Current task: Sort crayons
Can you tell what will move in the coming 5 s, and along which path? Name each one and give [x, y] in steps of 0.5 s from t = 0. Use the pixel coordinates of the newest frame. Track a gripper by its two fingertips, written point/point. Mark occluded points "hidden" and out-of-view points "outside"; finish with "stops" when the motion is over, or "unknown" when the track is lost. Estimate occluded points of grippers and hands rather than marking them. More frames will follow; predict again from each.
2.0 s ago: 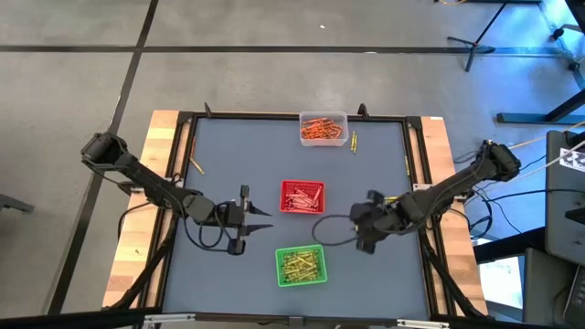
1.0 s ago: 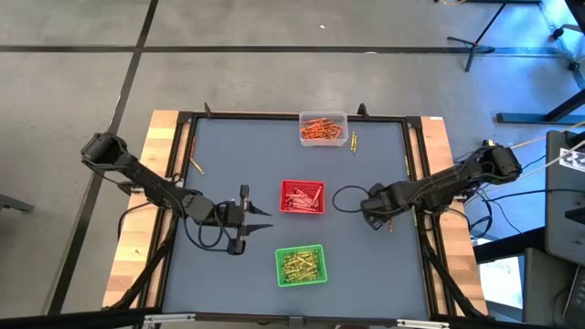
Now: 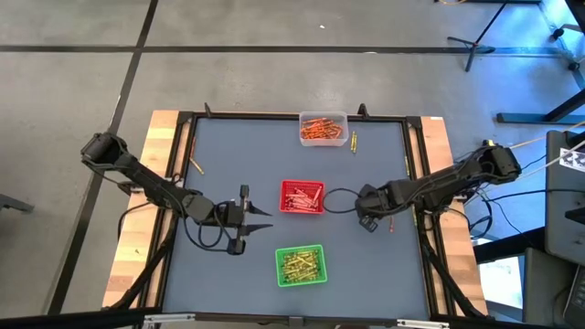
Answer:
robot's right gripper: [374, 210]/[374, 209] [352, 212]/[352, 211] [320, 245]/[320, 244] [311, 256]/[311, 255] [315, 259]/[313, 249] [348, 227]/[349, 217] [375, 213]/[378, 204] [389, 216]/[395, 209] [389, 221]/[397, 217] [389, 222]/[392, 220] [373, 213]/[374, 213]

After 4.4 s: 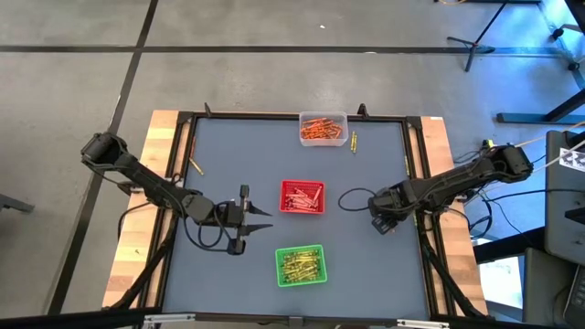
orange crayon: [392, 224] hidden hidden [336, 131] [333, 129] [329, 129] stops
robot's left gripper: [273, 217]/[273, 225] [273, 217]/[273, 225] [273, 217]/[273, 225] [276, 207]/[276, 215] [280, 182]/[281, 190] [280, 171]/[282, 179] [247, 152]/[252, 163] [214, 163]/[217, 174] [207, 165]/[205, 175] [201, 166]/[198, 175] [201, 170]/[199, 177]
robot's right gripper: [388, 222]/[393, 219] [379, 216]/[380, 215] [355, 182]/[355, 181] [339, 131]/[339, 130] [333, 122]/[334, 121] [332, 131]/[336, 121] [322, 149]/[324, 138] [321, 153]/[322, 142] stops

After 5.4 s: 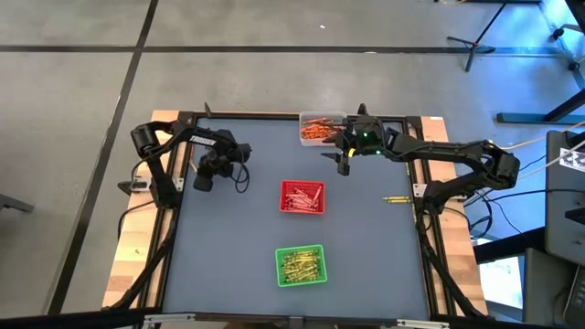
yellow crayon: [196, 168] hidden hidden hidden hidden hidden [297, 262] stops
robot's left gripper: [201, 173]/[201, 175] [211, 170]/[211, 170] [239, 168]/[239, 169] [275, 189]/[275, 190] [296, 235]/[296, 235] [300, 273]/[300, 273] [297, 266]/[297, 267] [302, 248]/[301, 256] [288, 225]/[287, 233] [279, 191]/[279, 200] [281, 187]/[281, 196]
robot's right gripper: [321, 154]/[323, 143] [321, 154]/[323, 143] [326, 154]/[328, 143] [336, 159]/[338, 148] [330, 181]/[330, 170] [327, 197]/[327, 186] [327, 195]/[327, 183] [327, 195]/[327, 183] [328, 193]/[329, 181] [347, 191]/[351, 181] [388, 196]/[394, 187]

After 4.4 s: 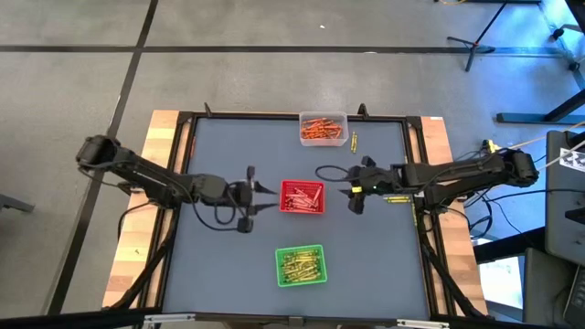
yellow crayon: [395, 198] [395, 198] [395, 198] [395, 198] [395, 200] [396, 201] hidden hidden hidden hidden [304, 261]
yellow crayon: [399, 201] [399, 201] [399, 201] [399, 201] [399, 204] [399, 206] [397, 223] [394, 242] [392, 262] [389, 279] [389, 285]
robot's right gripper: [339, 190]/[343, 180] [382, 195]/[388, 186] [391, 197]/[395, 187] [389, 198]/[392, 187] [388, 200]/[390, 190] [389, 201]/[390, 196] [381, 192]/[382, 191] [357, 190]/[357, 189] [332, 209]/[332, 208] [316, 244]/[316, 243] [308, 263]/[308, 262]

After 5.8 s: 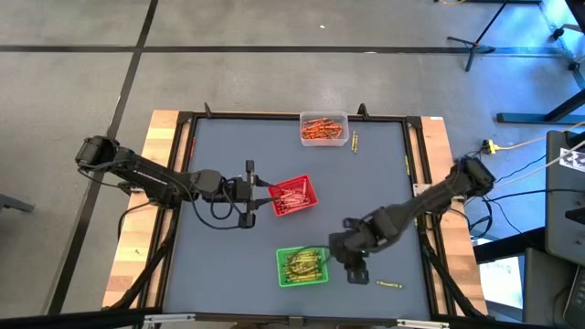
yellow crayon: [389, 284] [389, 284] hidden hidden hidden hidden hidden hidden [305, 267] stops
robot's right gripper: [343, 266]/[342, 253] [384, 274]/[385, 262] [387, 290]/[389, 278] [384, 284]/[385, 278] [379, 277]/[379, 276] [359, 265]/[359, 264] [322, 258]/[322, 256] [303, 254]/[302, 252] [304, 261]/[303, 253] [327, 228]/[328, 217] [350, 170]/[355, 162]

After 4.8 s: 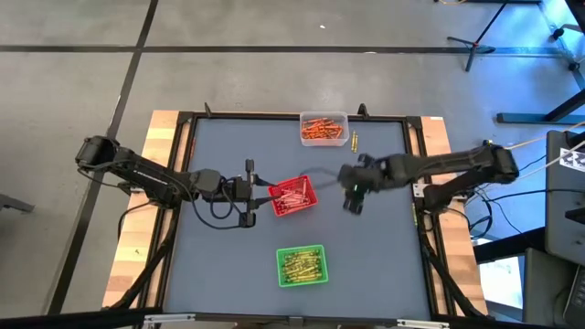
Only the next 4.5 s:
yellow crayon: [356, 143] hidden hidden hidden hidden hidden hidden hidden [304, 247] [302, 260]
robot's right gripper: [343, 193]/[347, 183] [357, 144]/[365, 140] [354, 143]/[362, 140] [354, 144]/[362, 141] [355, 146]/[359, 144] [359, 150]/[360, 149] [350, 171]/[351, 170] [320, 214]/[320, 213] [307, 252]/[307, 250] [308, 258]/[306, 249]

